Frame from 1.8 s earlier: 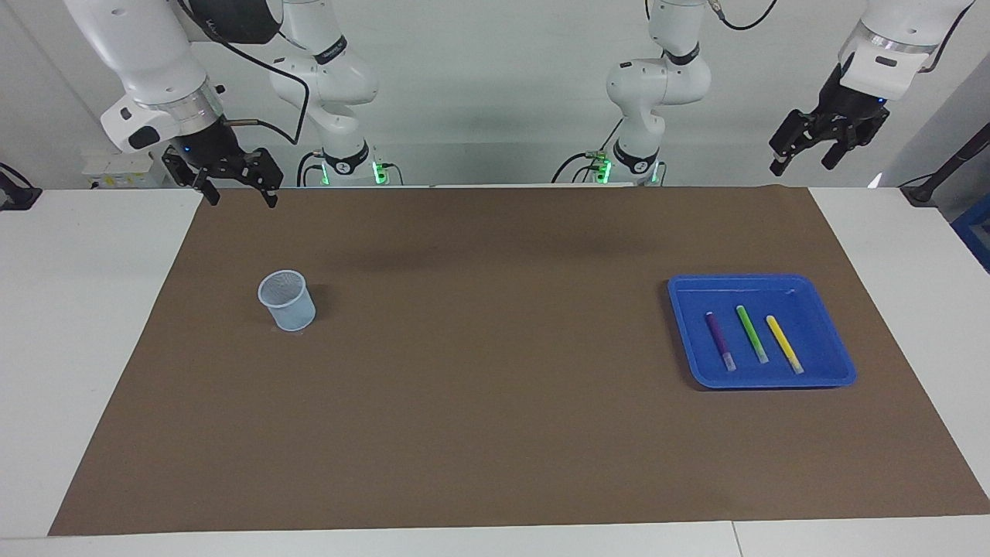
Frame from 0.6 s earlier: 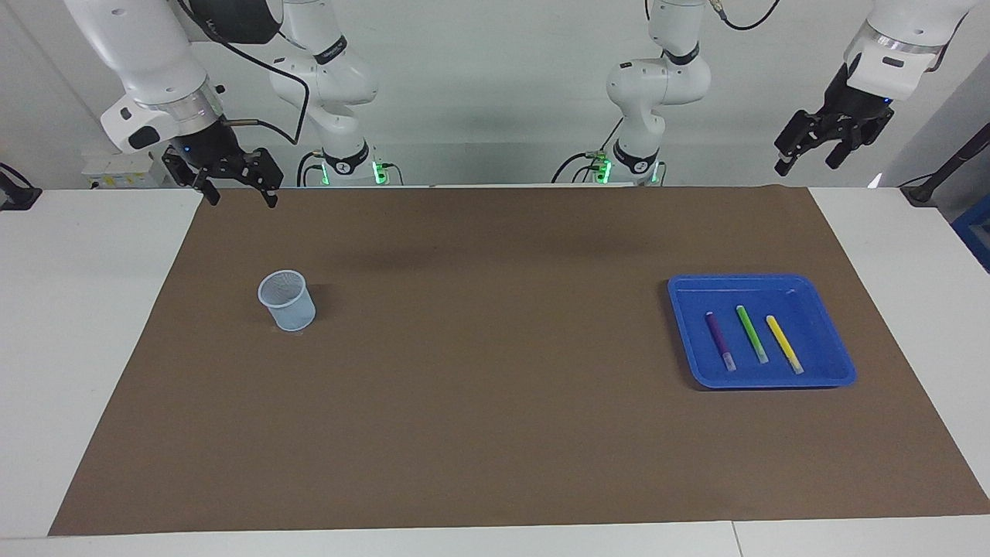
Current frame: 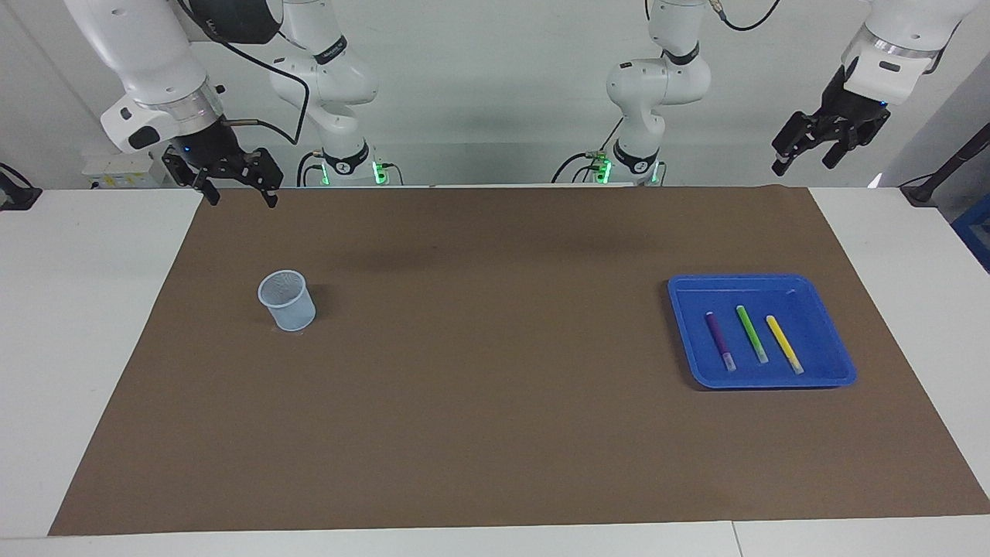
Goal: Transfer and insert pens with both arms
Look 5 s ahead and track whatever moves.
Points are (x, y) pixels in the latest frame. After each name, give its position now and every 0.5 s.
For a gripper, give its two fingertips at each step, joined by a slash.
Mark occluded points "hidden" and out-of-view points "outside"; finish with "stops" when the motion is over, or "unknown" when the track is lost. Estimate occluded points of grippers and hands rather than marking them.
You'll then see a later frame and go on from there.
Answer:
robot's left gripper: (781, 170)/(830, 162) (781, 169)/(829, 161) (781, 169)/(829, 161) (780, 170)/(827, 162) (772, 170)/(819, 163) (758, 191)/(803, 184) (742, 219)/(784, 212) (725, 258)/(765, 251) (716, 294)/(755, 287) (707, 321)/(745, 314) (706, 335)/(740, 329)

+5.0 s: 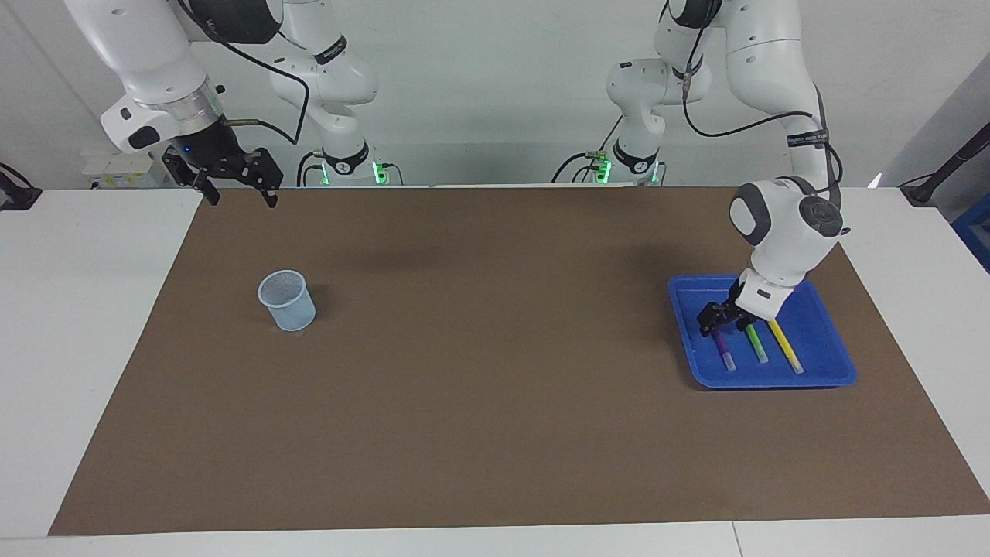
purple pen: (721, 342) (721, 342) (721, 344) (720, 345) (726, 325) (699, 270) (668, 221) (631, 207) (600, 203) (588, 201) (585, 198)
robot's left gripper: (706, 334)/(740, 329) (710, 341)/(730, 338) (717, 344)/(725, 343) (716, 346)/(723, 345) (725, 327)/(732, 326) (705, 282)/(710, 279) (670, 226)/(671, 220) (624, 209)/(624, 202) (587, 209)/(586, 202) (586, 207)/(584, 199) (583, 203)/(581, 195)
robot's right gripper: (217, 201)/(271, 203) (217, 201)/(271, 203) (217, 201)/(271, 203) (217, 201)/(271, 203) (217, 201)/(271, 203) (231, 196)/(286, 197) (326, 189)/(376, 177) (451, 169)/(497, 152) (531, 163)/(577, 140) (543, 182)/(584, 163) (551, 187)/(584, 171)

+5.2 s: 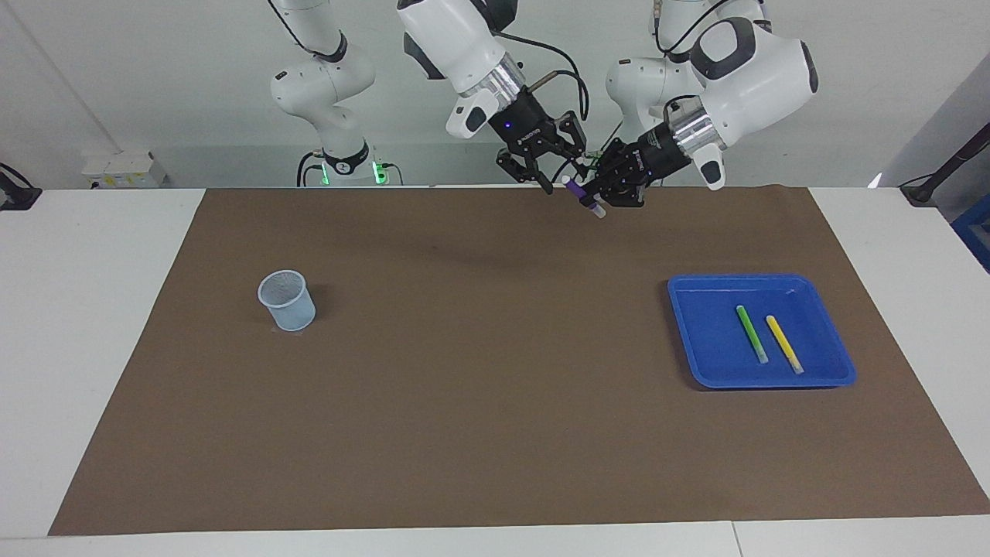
purple pen: (583, 197) (581, 193) (580, 192) (558, 199) (487, 211) (381, 223) (303, 251) (291, 278) (291, 298) stops
robot's left gripper: (583, 202)/(581, 194) (582, 200)/(580, 193) (580, 200)/(579, 192) (581, 203)/(577, 185) (587, 206)/(580, 179) (604, 209)/(611, 193) (660, 218)/(678, 210) (727, 230)/(751, 228) (754, 278)/(779, 277) (751, 316)/(775, 315) (748, 334)/(768, 333)
robot's right gripper: (554, 192)/(584, 178) (559, 193)/(582, 182) (568, 190)/(577, 186) (565, 193)/(573, 189) (469, 216)/(478, 213) (369, 225)/(378, 221) (289, 254)/(298, 249) (289, 280)/(297, 275) (279, 287)/(293, 279) (276, 291)/(317, 266) (295, 289)/(337, 264)

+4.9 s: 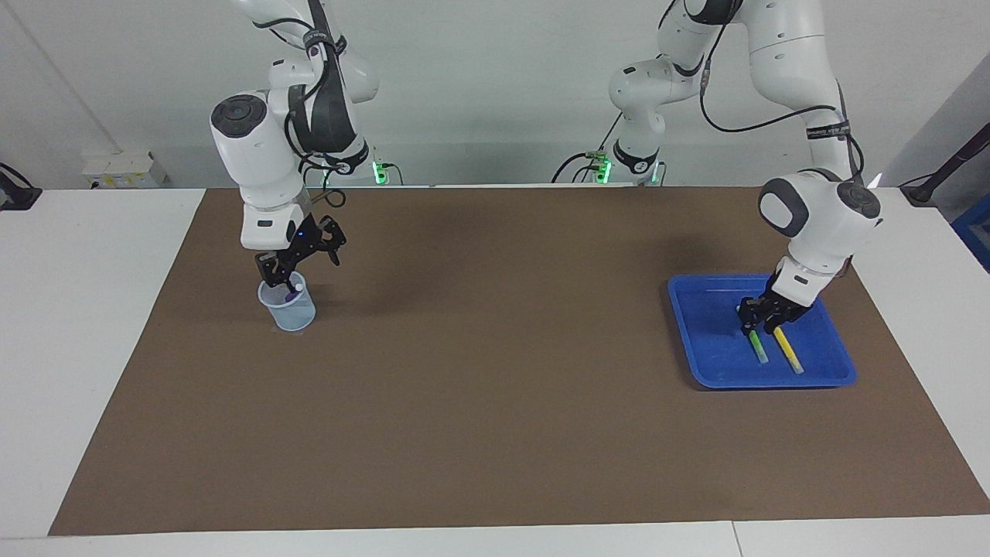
green pen: (752, 334) (752, 334) (752, 326) (752, 310) (689, 280) (649, 259) (620, 248) (602, 239) (594, 234) stops
robot's left gripper: (748, 331)/(770, 330) (750, 340)/(765, 339) (752, 339)/(759, 339) (754, 319)/(761, 317) (696, 290)/(699, 285) (650, 265)/(649, 258) (621, 257)/(620, 249) (607, 249)/(606, 241) (595, 241)/(595, 234) stops
robot's right gripper: (293, 290)/(333, 264) (318, 282)/(361, 262) (343, 274)/(386, 260) (386, 260)/(426, 252) (433, 247)/(474, 238) (498, 233)/(540, 222) (553, 205)/(596, 186) (563, 226)/(609, 206) (561, 240)/(601, 223) stops

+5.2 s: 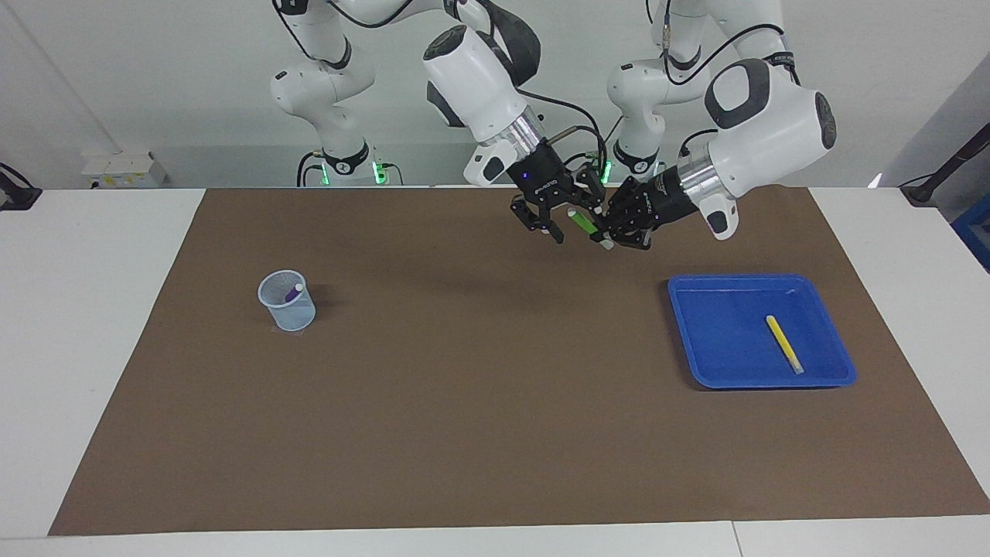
green pen: (589, 229) (589, 227) (589, 227) (589, 226) (589, 226) (589, 226) (586, 226) (572, 233) (439, 239) (316, 255) (280, 278)
robot's left gripper: (594, 238)/(593, 230) (593, 237)/(592, 229) (593, 236)/(592, 229) (593, 236)/(592, 229) (593, 236)/(592, 228) (592, 236)/(592, 228) (591, 235)/(590, 227) (592, 238)/(590, 209) (620, 244)/(627, 212) (690, 248)/(708, 227) (748, 257)/(781, 246)
robot's right gripper: (563, 240)/(602, 225) (567, 239)/(600, 227) (575, 235)/(600, 226) (574, 234)/(599, 225) (575, 228)/(595, 221) (573, 227)/(593, 220) (580, 224)/(589, 221) (563, 233)/(571, 230) (418, 244)/(427, 241) (303, 265)/(311, 261) (273, 281)/(280, 276)

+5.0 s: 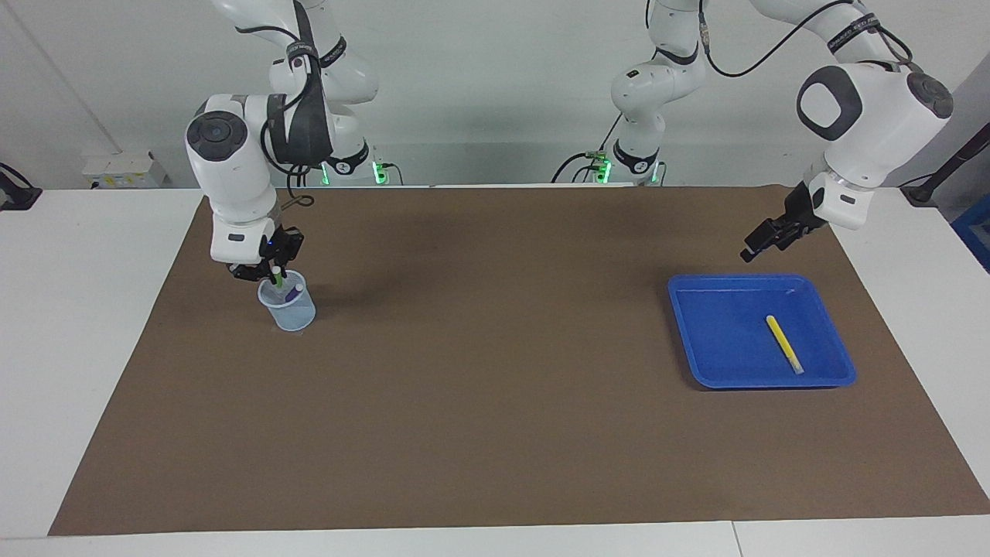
green pen: (278, 280) (286, 305) stops
yellow pen: (784, 344) (784, 344) (784, 344) (784, 344) (784, 344) (783, 345) (780, 336) (773, 320) (733, 277) (699, 253) (648, 234)
robot's left gripper: (751, 259)/(783, 248) (781, 293)/(815, 287) (777, 327)/(808, 324) (775, 345)/(806, 341) (772, 349)/(796, 347) (784, 349)/(791, 348) (786, 346)/(792, 345) (775, 325)/(780, 323) (735, 284)/(738, 280) (697, 258)/(696, 252) (647, 240)/(646, 233)
robot's right gripper: (273, 283)/(281, 278) (266, 290)/(292, 274) (284, 290)/(326, 265) (314, 285)/(358, 265) (333, 280)/(377, 264) (347, 275)/(390, 262) (370, 271)/(412, 257) (414, 250)/(457, 236) (447, 241)/(491, 228) (482, 219)/(526, 207) (535, 196)/(577, 181)

